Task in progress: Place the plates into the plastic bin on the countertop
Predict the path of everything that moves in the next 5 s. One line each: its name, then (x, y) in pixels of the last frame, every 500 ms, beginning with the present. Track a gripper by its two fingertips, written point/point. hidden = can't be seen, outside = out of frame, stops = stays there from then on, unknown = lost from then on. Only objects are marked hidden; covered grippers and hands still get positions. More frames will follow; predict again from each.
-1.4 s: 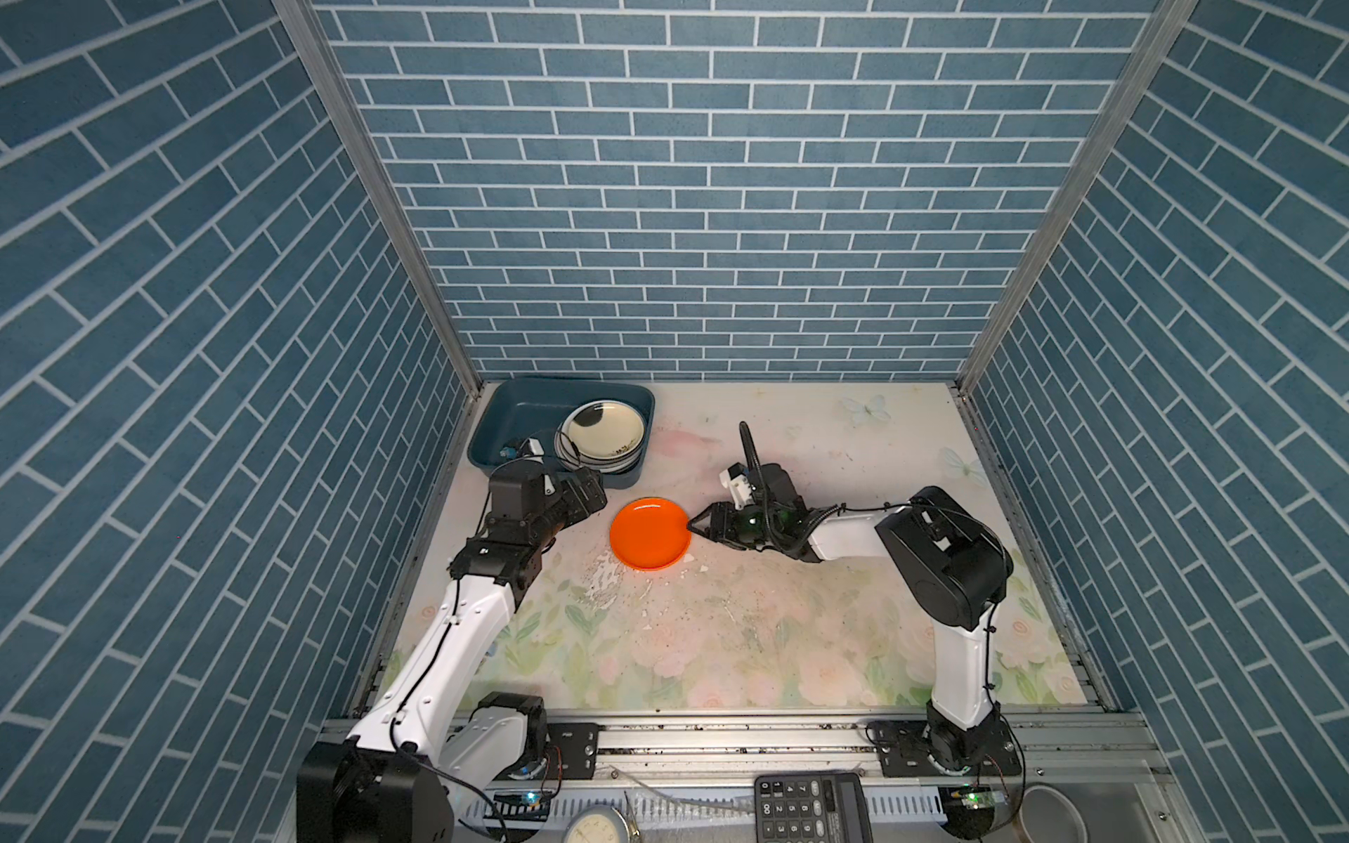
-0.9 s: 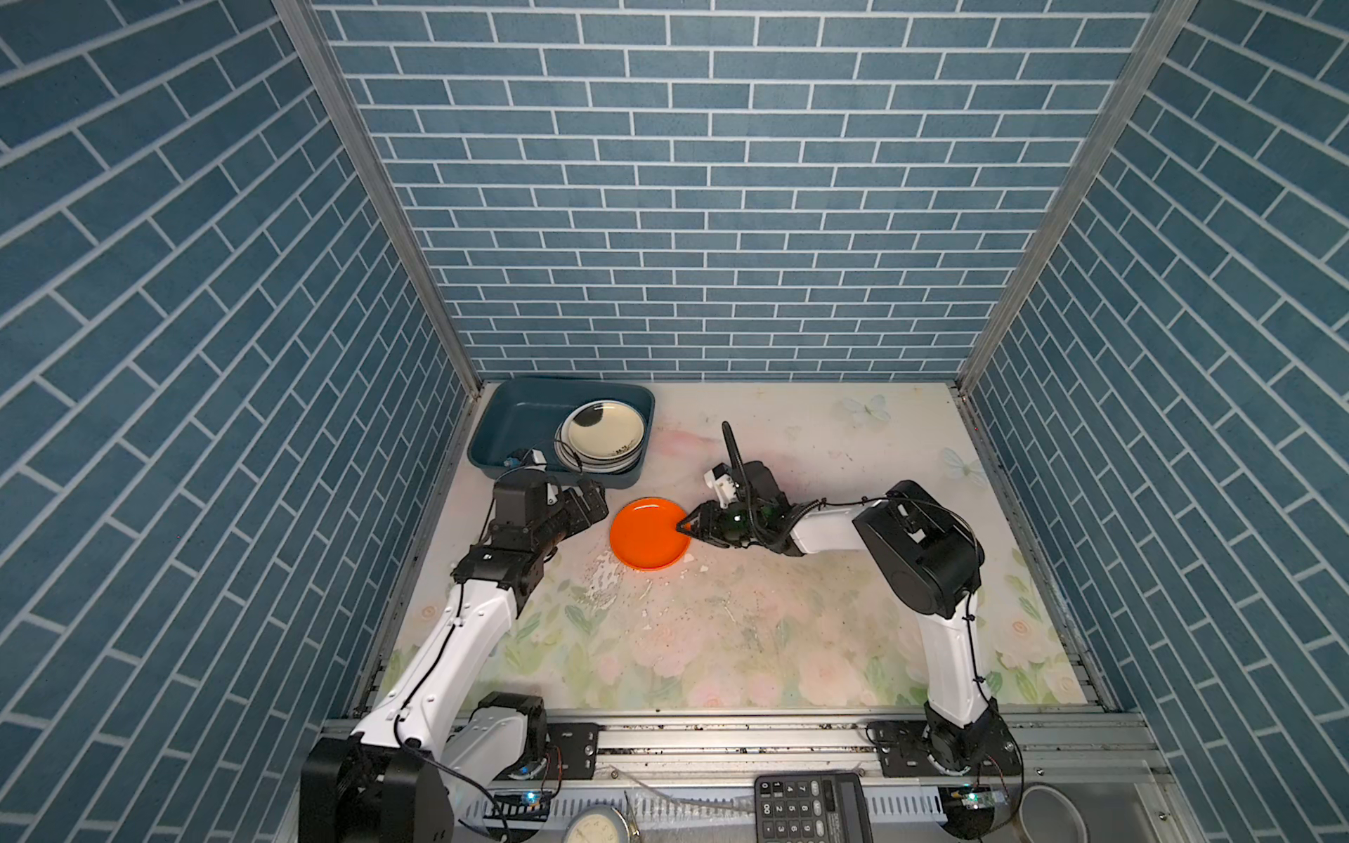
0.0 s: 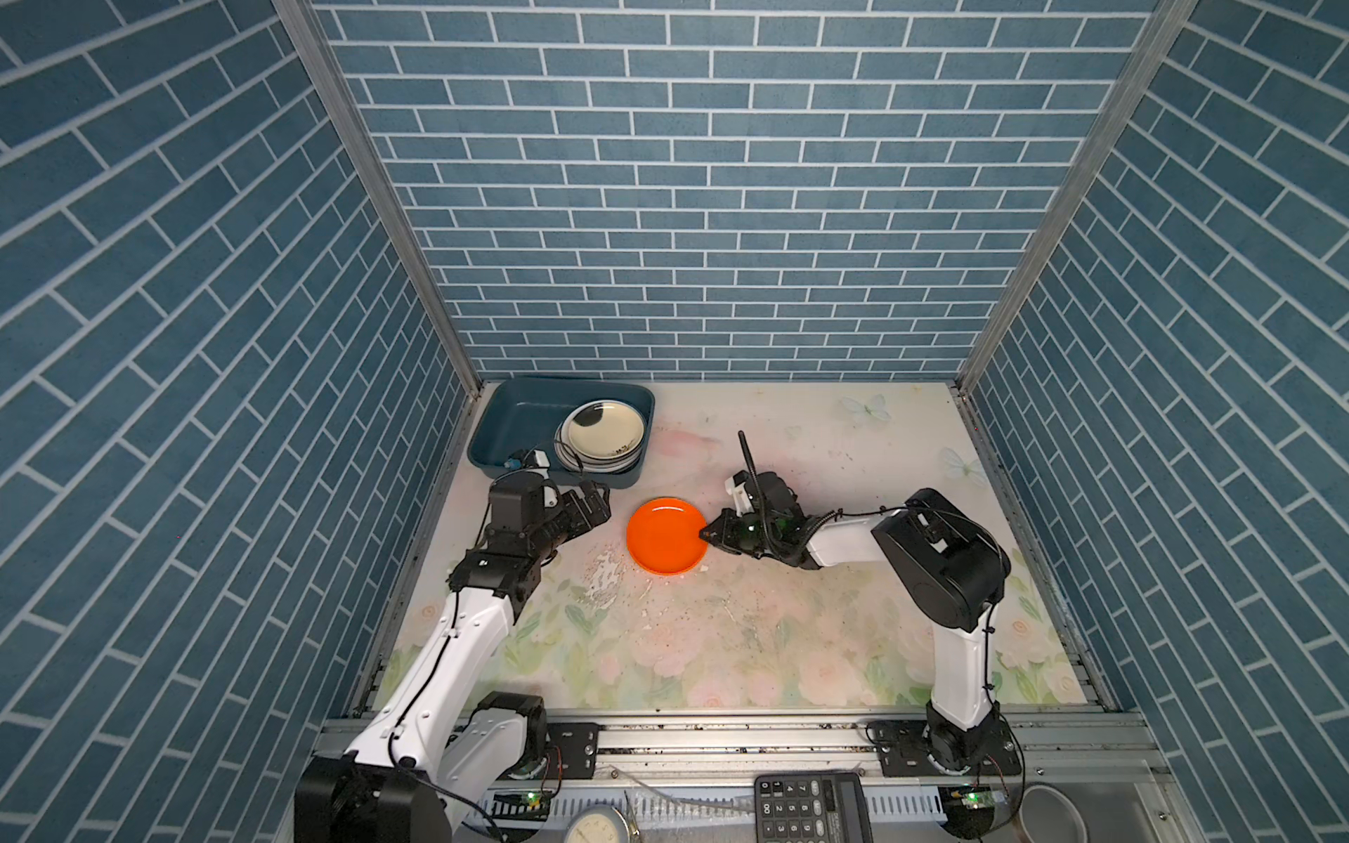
orange plate: (666, 535) (721, 489) (752, 474) (758, 473) (761, 470) (748, 459) (696, 439) (644, 419) (603, 405) (605, 416) (607, 428)
robot's left gripper: (563, 509)/(607, 488) (591, 518)/(634, 501) (653, 493)/(691, 483) (708, 481)/(731, 475) (727, 472)/(729, 471) (712, 458)/(714, 457) (638, 407)/(640, 406) (581, 398)/(583, 396) (570, 411)/(572, 410) (560, 418)/(584, 406) (545, 429)/(593, 412)
robot's right gripper: (700, 534)/(702, 534) (755, 495)/(756, 495) (788, 481)/(790, 482) (796, 481)/(797, 482) (799, 481)/(800, 482) (795, 480)/(822, 492) (812, 488)/(843, 499) (818, 496)/(851, 506) (821, 499)/(855, 509) (824, 502)/(857, 513) (839, 499)/(876, 513)

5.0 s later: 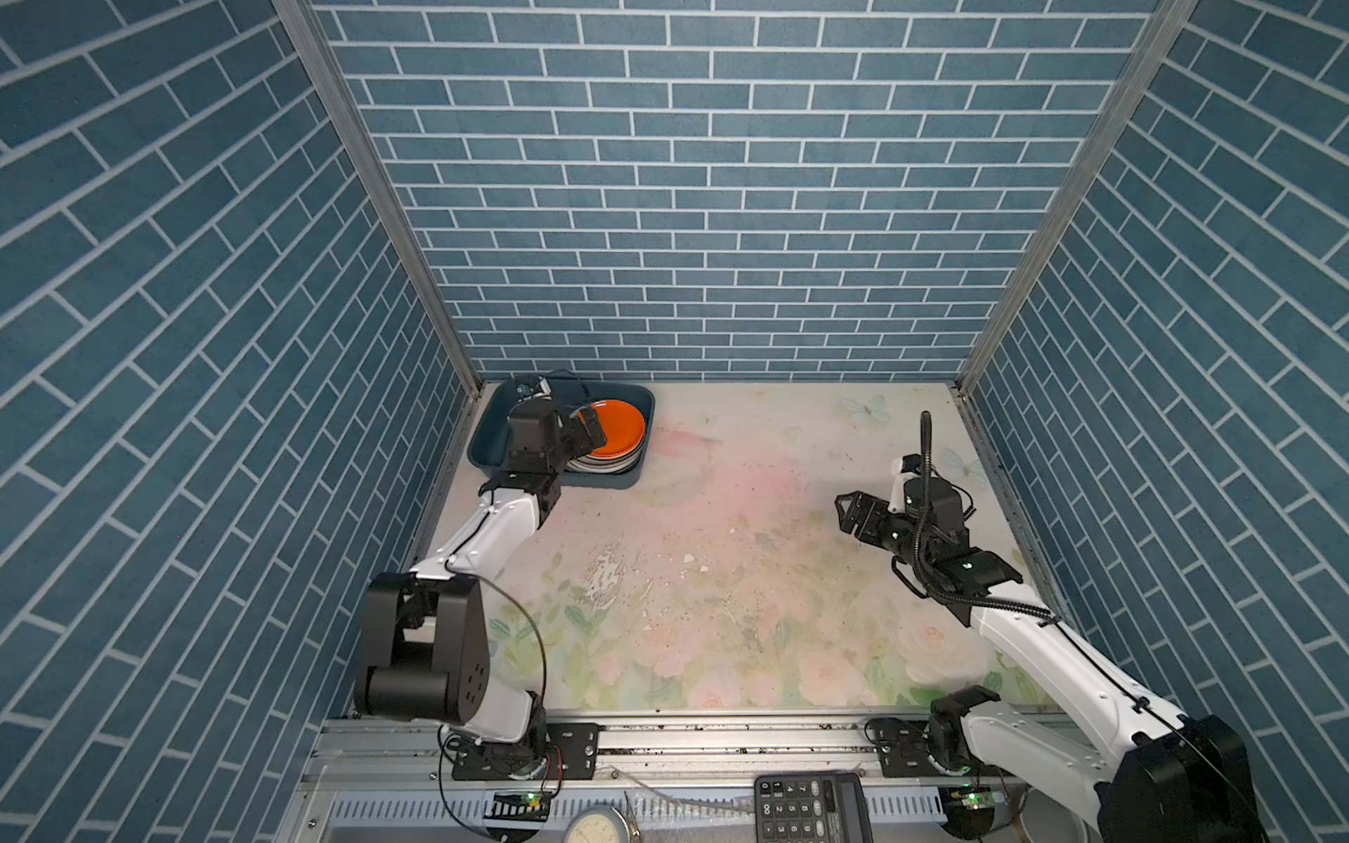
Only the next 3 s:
robot's left gripper: (545, 429)/(593, 412) (514, 495)/(568, 482) (506, 489)/(563, 483) (519, 511)/(572, 508) (522, 492)/(575, 490) stops
robot's right gripper: (839, 499)/(876, 513) (886, 500)/(935, 516) (923, 487)/(975, 506) (921, 508)/(972, 522) (912, 489)/(966, 500) stops

